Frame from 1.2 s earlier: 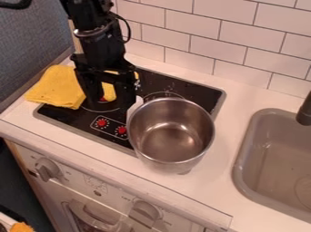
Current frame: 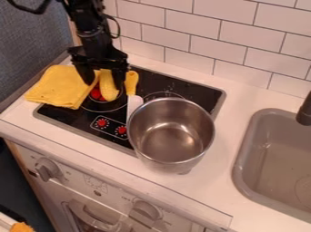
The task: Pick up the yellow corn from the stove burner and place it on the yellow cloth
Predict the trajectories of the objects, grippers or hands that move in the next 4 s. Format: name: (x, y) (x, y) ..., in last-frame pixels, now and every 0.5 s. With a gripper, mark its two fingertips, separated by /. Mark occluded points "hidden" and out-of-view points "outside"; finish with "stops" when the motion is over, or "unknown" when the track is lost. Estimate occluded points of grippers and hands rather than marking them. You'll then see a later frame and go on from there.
yellow corn: (108, 85) (108, 85) (111, 84) (95, 67) (63, 40) (54, 70) (59, 82) (65, 82) (69, 82)
black robot gripper: (89, 84)/(119, 89) (95, 90)/(122, 94) (98, 89)/(124, 94) (83, 75)/(109, 78) (52, 53)/(79, 53) (43, 82)/(68, 81) (45, 94)/(72, 93) (50, 93)/(79, 93) (53, 93)/(83, 92)

